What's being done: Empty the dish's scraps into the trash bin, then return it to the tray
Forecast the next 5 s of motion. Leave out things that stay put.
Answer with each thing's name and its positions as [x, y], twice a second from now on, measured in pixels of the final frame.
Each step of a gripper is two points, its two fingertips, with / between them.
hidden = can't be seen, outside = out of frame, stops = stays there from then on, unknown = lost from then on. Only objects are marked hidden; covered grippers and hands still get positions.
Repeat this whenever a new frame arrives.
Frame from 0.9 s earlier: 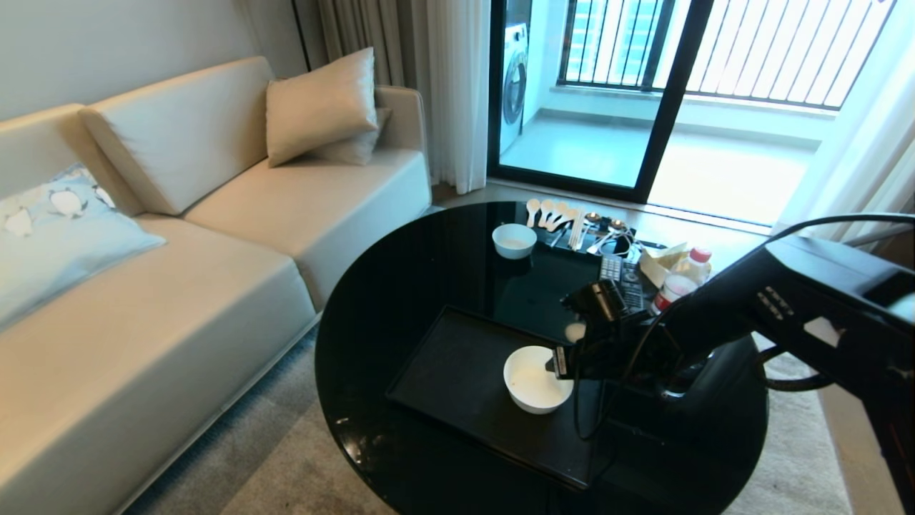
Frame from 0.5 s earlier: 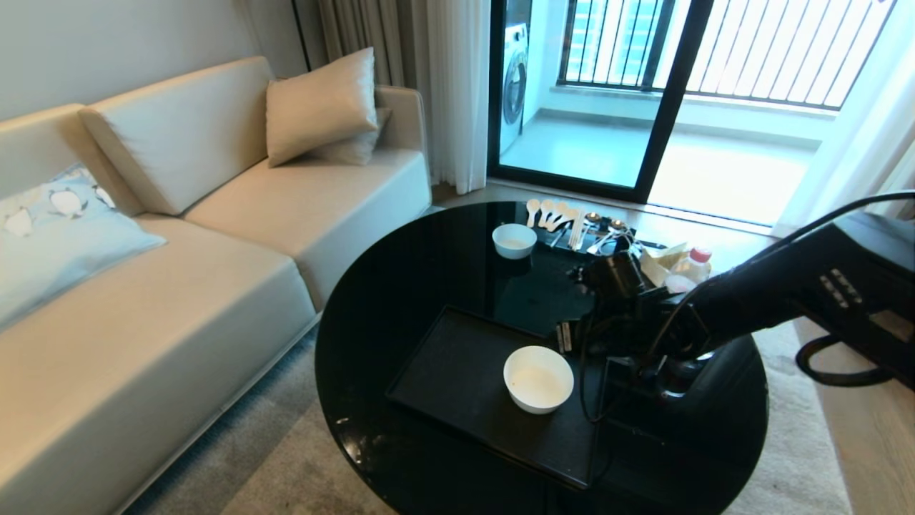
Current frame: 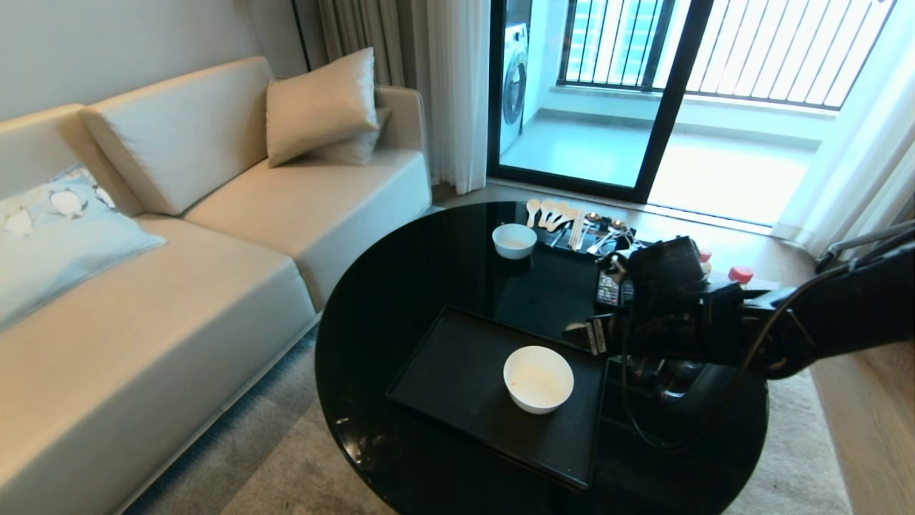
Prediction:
robot's right gripper: [565, 335]/[618, 325] [618, 355]/[663, 344] [699, 362]/[701, 362] [781, 381]/[783, 381] [866, 449]/[868, 449] outside outside outside outside stops

